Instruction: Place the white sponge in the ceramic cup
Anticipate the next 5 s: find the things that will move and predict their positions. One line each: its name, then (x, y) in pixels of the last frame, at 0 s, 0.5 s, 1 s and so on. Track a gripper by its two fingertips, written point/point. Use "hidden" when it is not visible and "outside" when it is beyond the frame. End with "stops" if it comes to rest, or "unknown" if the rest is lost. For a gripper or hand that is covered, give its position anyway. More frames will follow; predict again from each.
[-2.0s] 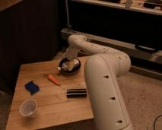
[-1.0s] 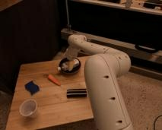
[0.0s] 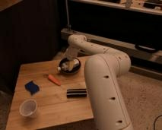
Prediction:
robot's right gripper: (68, 70)/(62, 58) (68, 70)/(61, 58) (59, 73)/(47, 63) (49, 79)/(32, 74) (46, 80)/(28, 78) (44, 78)/(25, 79) (33, 76)/(15, 81) (35, 79)/(18, 86) (36, 80)/(20, 89) (32, 82)/(17, 92) (32, 82)/(17, 92)

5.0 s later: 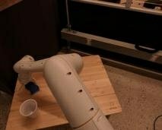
dark blue sponge: (32, 88) (32, 88) (32, 88) (33, 88) (32, 88) (32, 87) (32, 86) (30, 85) (23, 92) (21, 97) (22, 100)
robot's right gripper: (32, 82)/(17, 92) (33, 83)/(17, 91) (34, 83)/(19, 91) (32, 84)/(22, 90) (32, 84)/(22, 90) (32, 83)/(21, 88) (33, 80)/(21, 85) (31, 78)/(19, 83) (23, 82)/(11, 89) (17, 91)/(6, 100) (19, 95)/(8, 105)

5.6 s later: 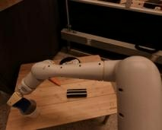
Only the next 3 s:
dark blue sponge: (22, 105) (23, 105) (24, 106) (24, 106) (25, 106) (27, 107) (28, 108)
robot's right gripper: (18, 95)/(8, 107) (17, 97)/(9, 108) (17, 97)/(9, 109) (19, 97)/(11, 109) (19, 97)/(12, 109) (21, 95)/(12, 112) (20, 95)/(14, 113)

